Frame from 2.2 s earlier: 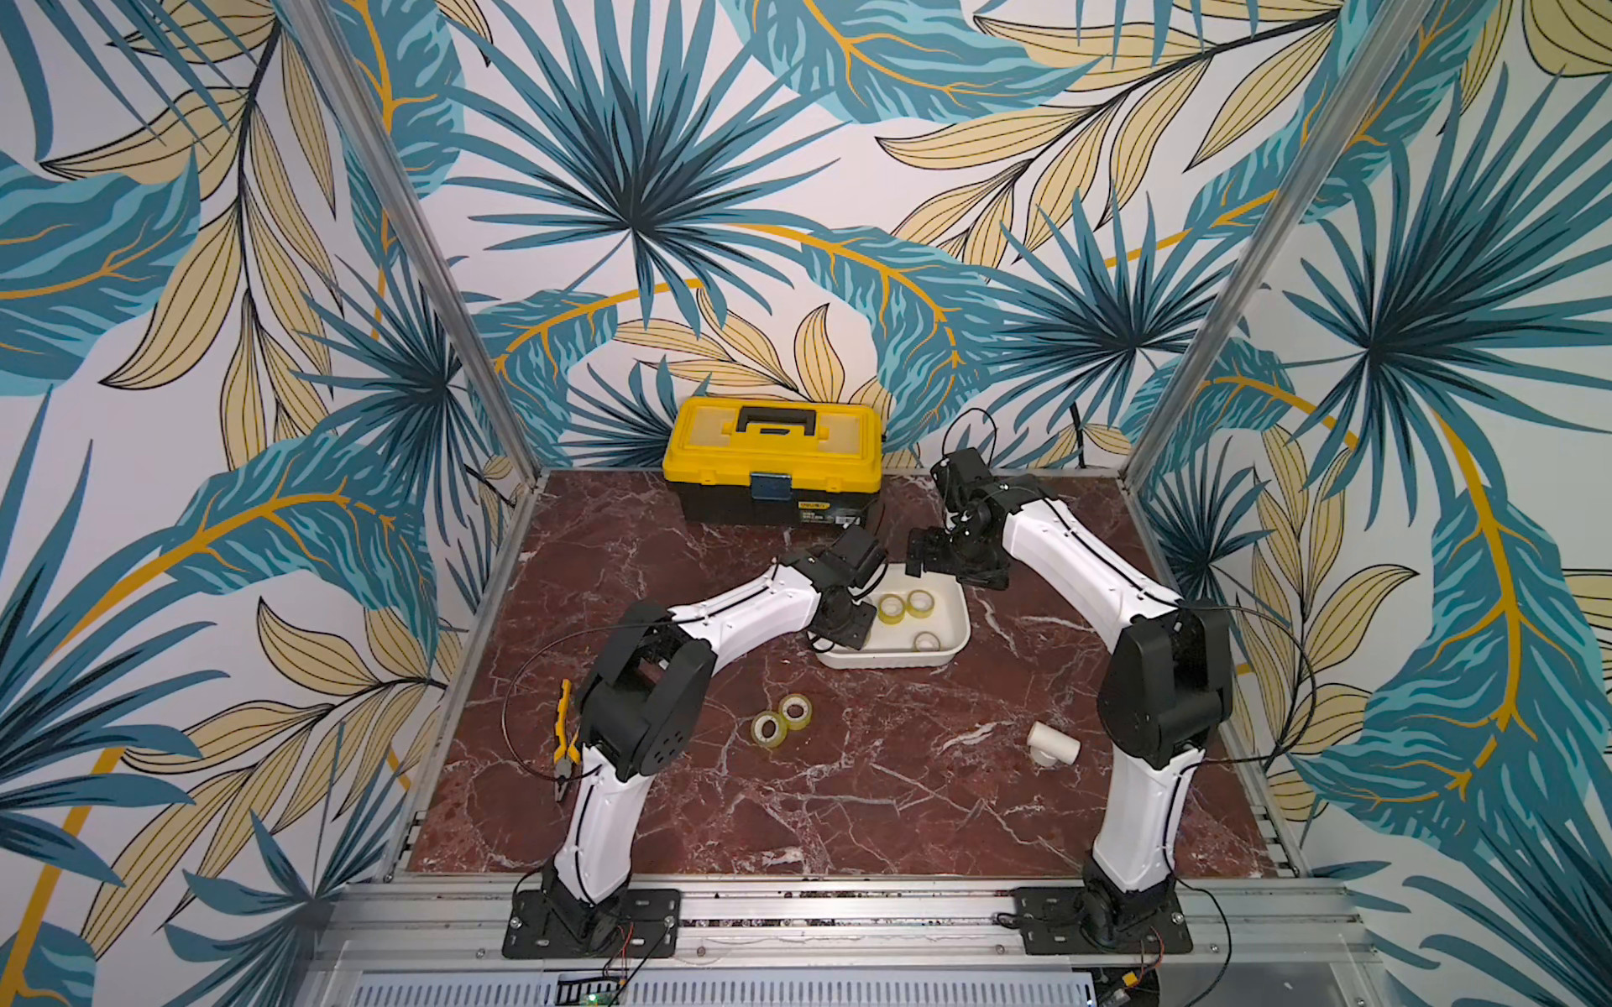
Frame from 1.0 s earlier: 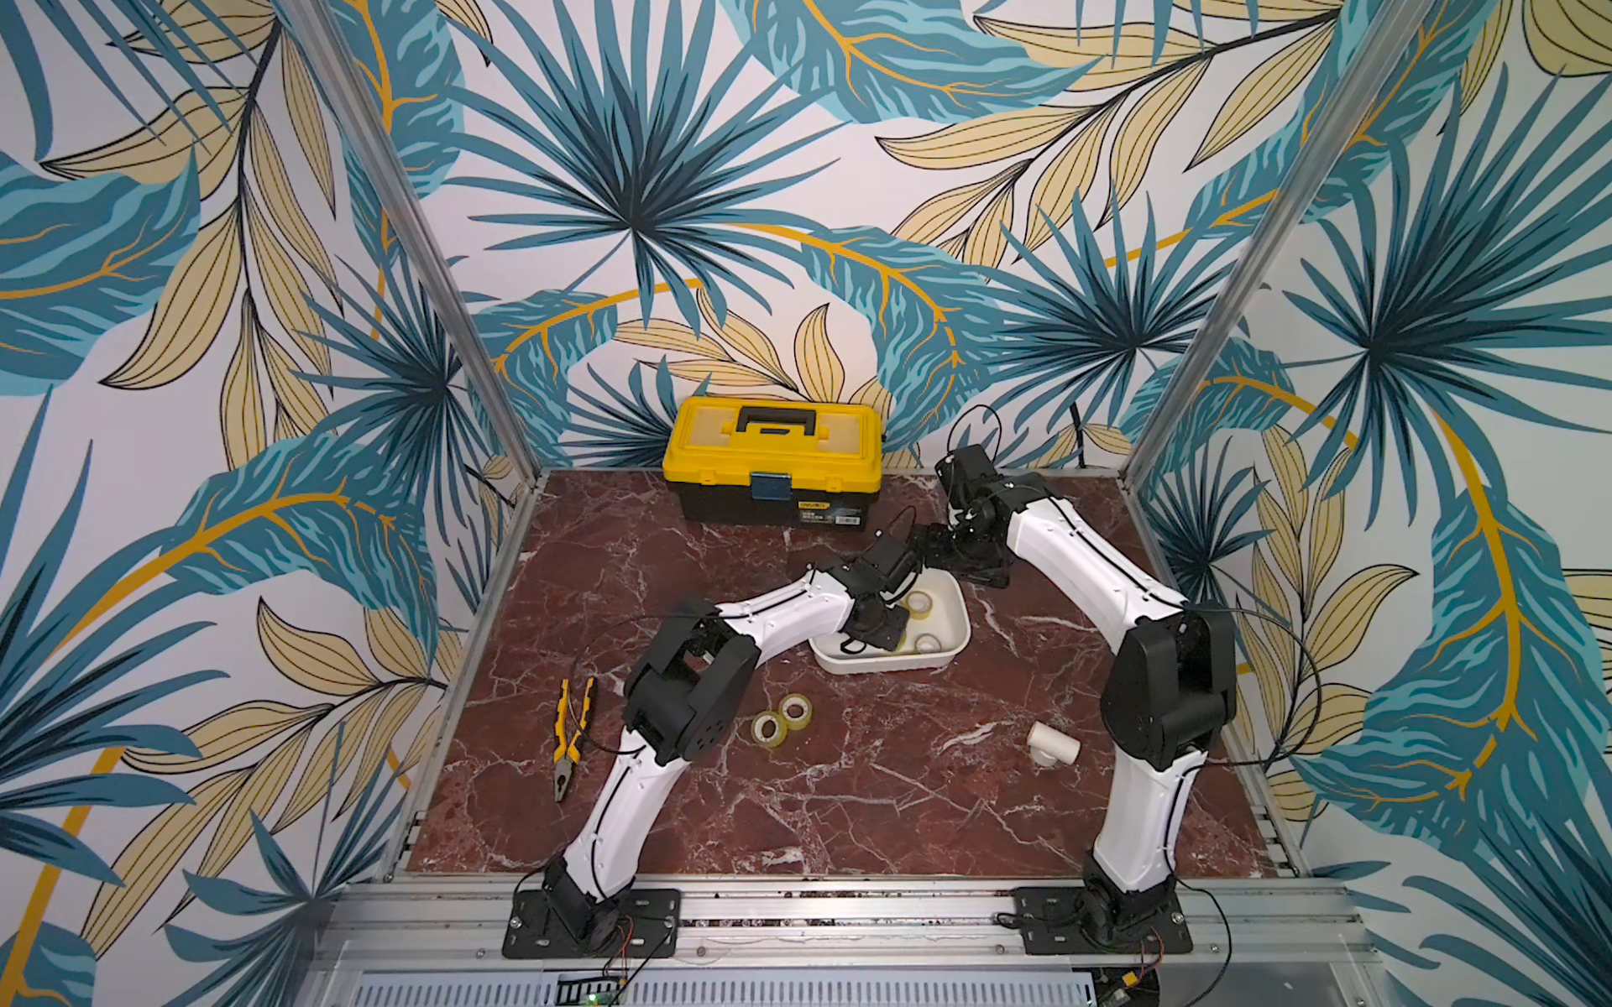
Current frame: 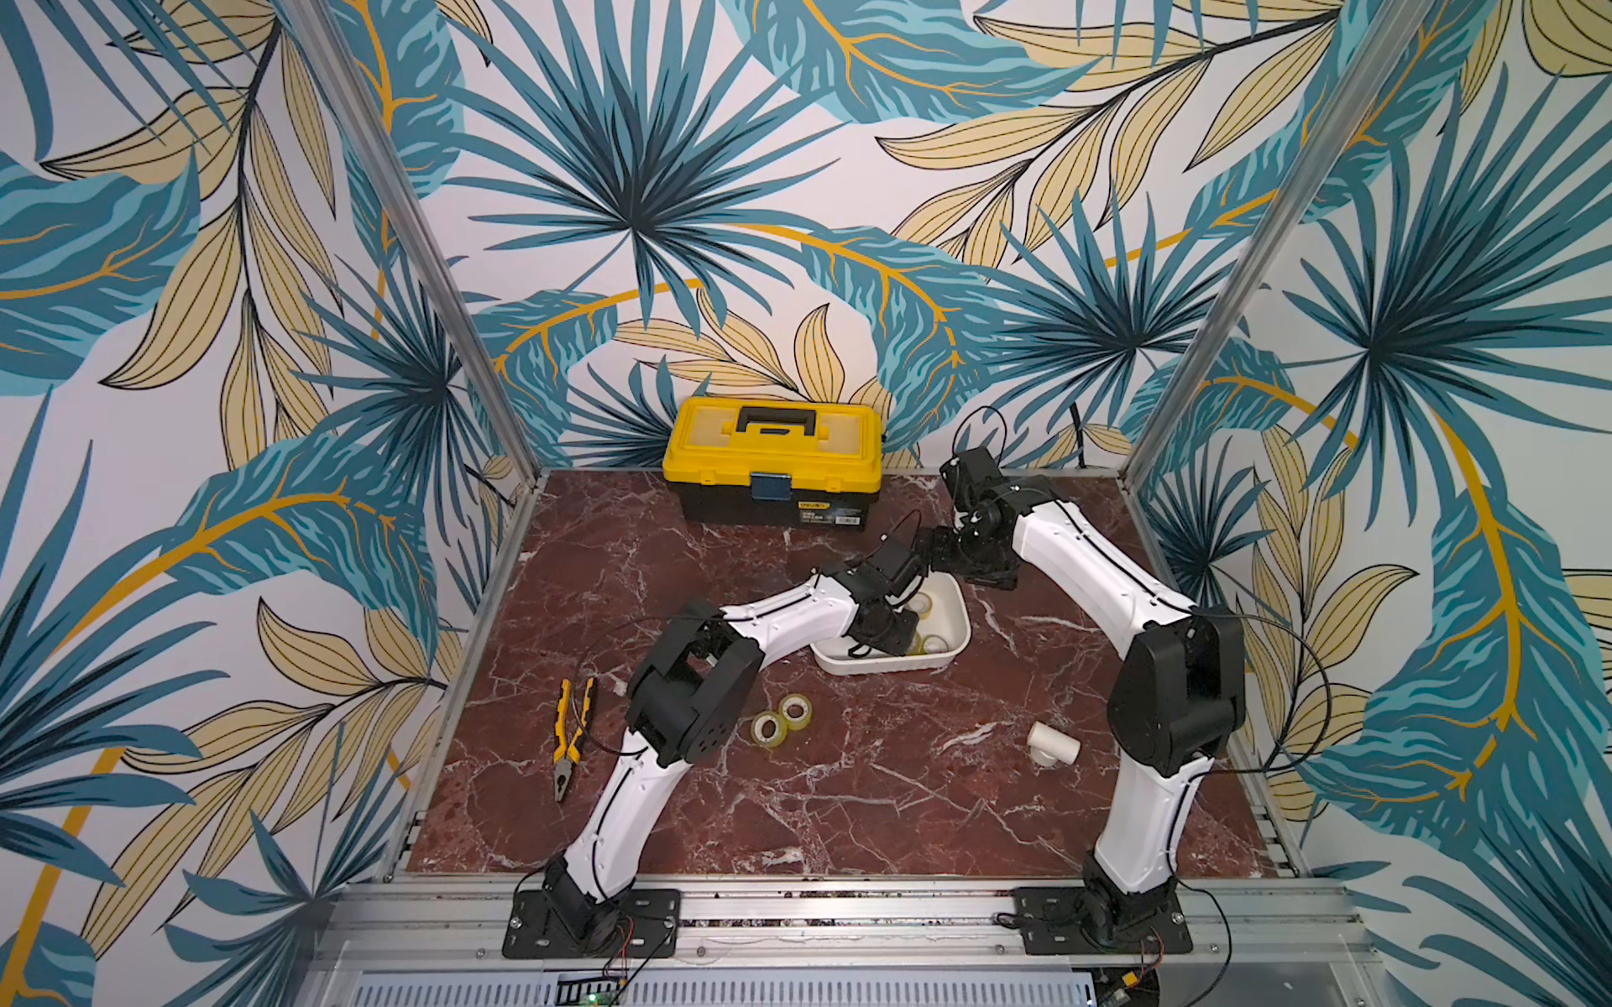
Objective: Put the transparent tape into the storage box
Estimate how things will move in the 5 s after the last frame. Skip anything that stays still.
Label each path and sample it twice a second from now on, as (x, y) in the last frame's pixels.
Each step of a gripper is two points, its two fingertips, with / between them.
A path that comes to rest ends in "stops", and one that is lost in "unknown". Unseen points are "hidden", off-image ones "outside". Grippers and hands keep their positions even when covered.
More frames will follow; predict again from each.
robot's left gripper: (889, 637)/(906, 643) (849, 607)/(882, 616) (763, 648)/(797, 648) (718, 734)/(752, 732) (733, 726)/(766, 723) (745, 731)/(772, 729) (753, 731)/(758, 731) (741, 710)/(747, 710) (778, 628)/(784, 629) (817, 627)/(822, 629) (829, 641)/(834, 643)
robot's right gripper: (918, 569)/(979, 580) (910, 560)/(970, 570) (836, 607)/(895, 595) (807, 672)/(864, 648) (804, 672)/(862, 647) (806, 670)/(864, 645) (808, 669)/(866, 643) (815, 655)/(874, 630) (888, 578)/(953, 575) (912, 571)/(976, 576) (913, 577)/(975, 584)

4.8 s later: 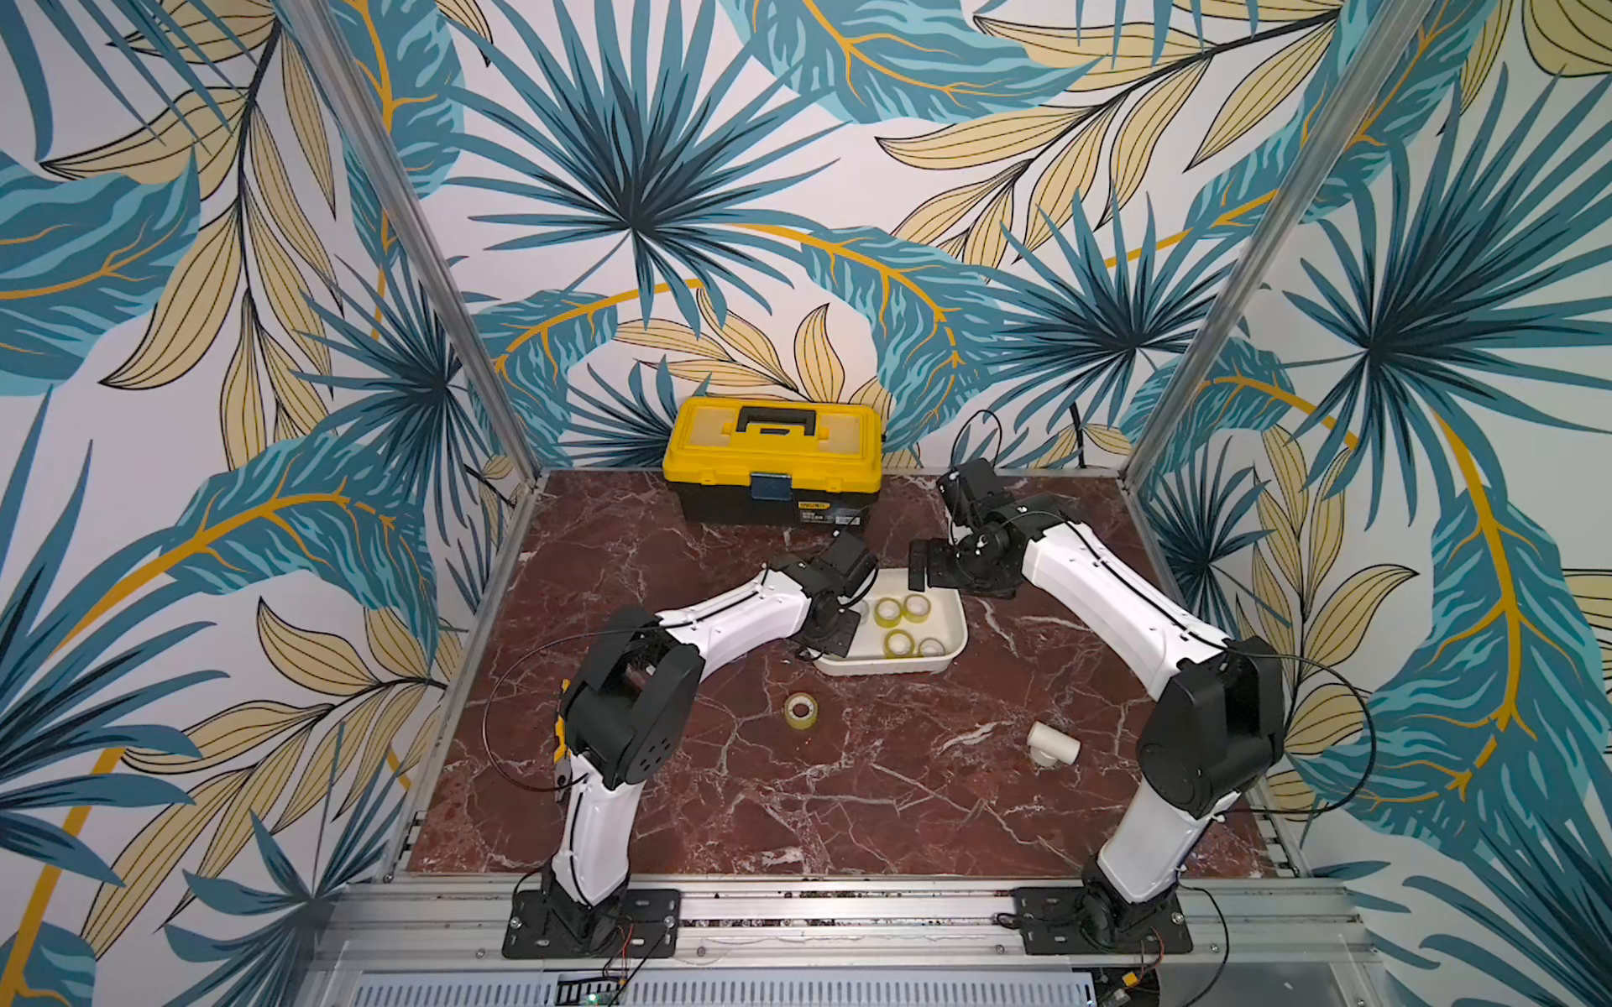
robot's left gripper: (823, 637)/(828, 638) (841, 641)/(846, 643) (853, 649)/(858, 651) (849, 649)/(865, 654) (842, 633)/(868, 642) (784, 612)/(825, 617) (750, 685)/(792, 687) (714, 694)/(757, 688) (668, 690)/(715, 676) stops
robot's right gripper: (912, 579)/(975, 585) (912, 578)/(973, 585) (909, 579)/(970, 588) (908, 579)/(969, 588) (905, 580)/(966, 589) (870, 602)/(930, 600) (844, 635)/(904, 624) (800, 709)/(851, 677) (766, 737)/(799, 709) (770, 731)/(794, 709) (782, 734)/(796, 722)

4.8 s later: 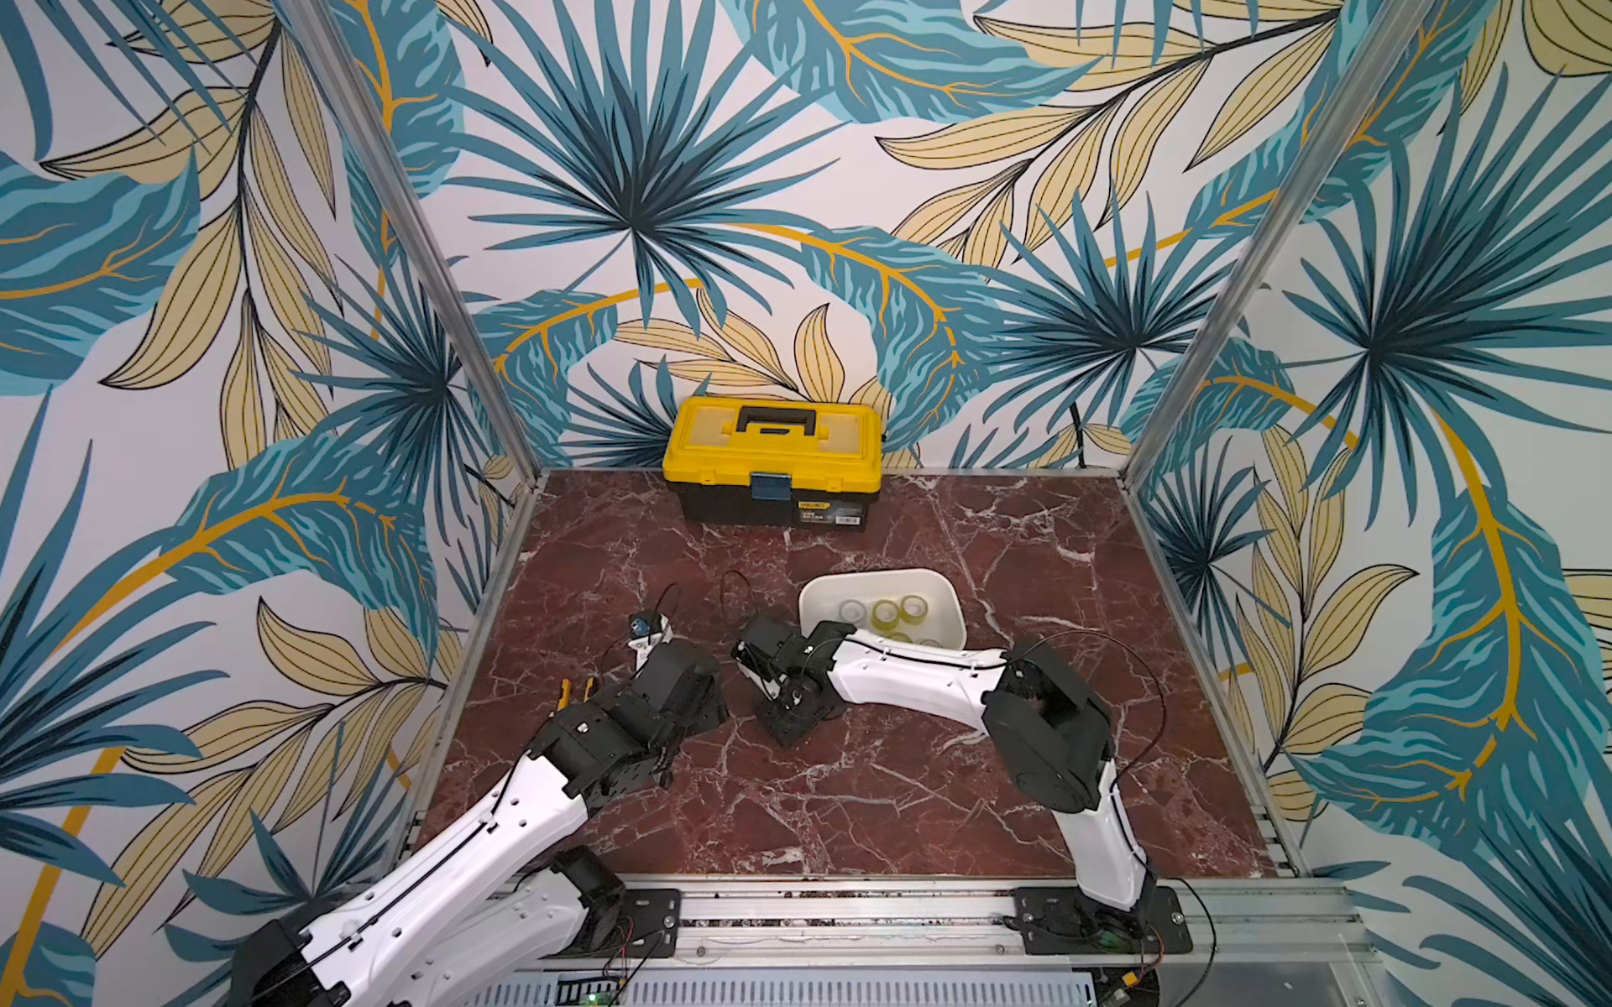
robot's left gripper: (668, 697)/(715, 683) (667, 701)/(715, 687) (662, 659)/(712, 646) (697, 651)/(745, 646) (724, 633)/(770, 629) (736, 627)/(782, 623) (738, 626)/(784, 623) (739, 626)/(785, 622) (736, 624)/(785, 621) (715, 594)/(777, 595) (682, 570)/(754, 573)
robot's right gripper: (775, 734)/(796, 715) (786, 727)/(789, 724) (763, 665)/(766, 663) (813, 607)/(817, 606) (817, 626)/(820, 625) (822, 636)/(825, 635) (828, 636)/(834, 635) (825, 637)/(838, 634) (818, 630)/(841, 627) (815, 591)/(873, 581) (923, 559)/(992, 557)

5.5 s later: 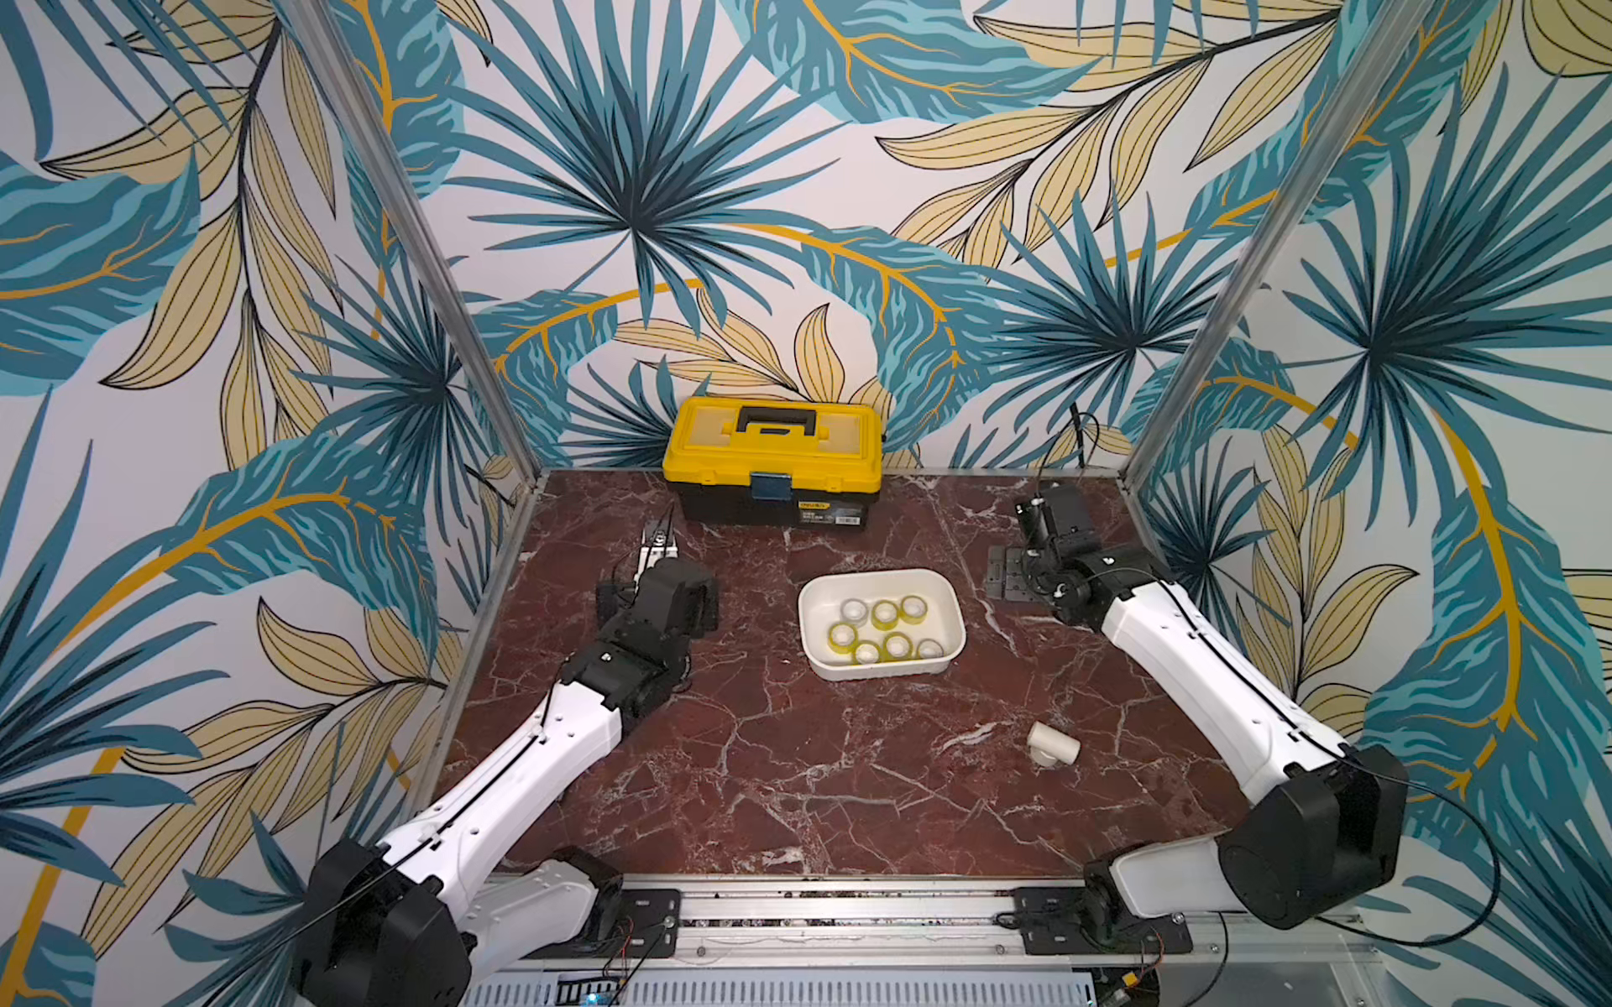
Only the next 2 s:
robot's left gripper: (620, 584)/(693, 581) (583, 614)/(655, 607) (567, 615)/(637, 606) (586, 600)/(652, 594) (596, 601)/(660, 597)
robot's right gripper: (1002, 570)/(1074, 574) (1059, 594)/(1126, 615) (1053, 601)/(1116, 623) (1043, 599)/(1106, 618) (1028, 597)/(1091, 610)

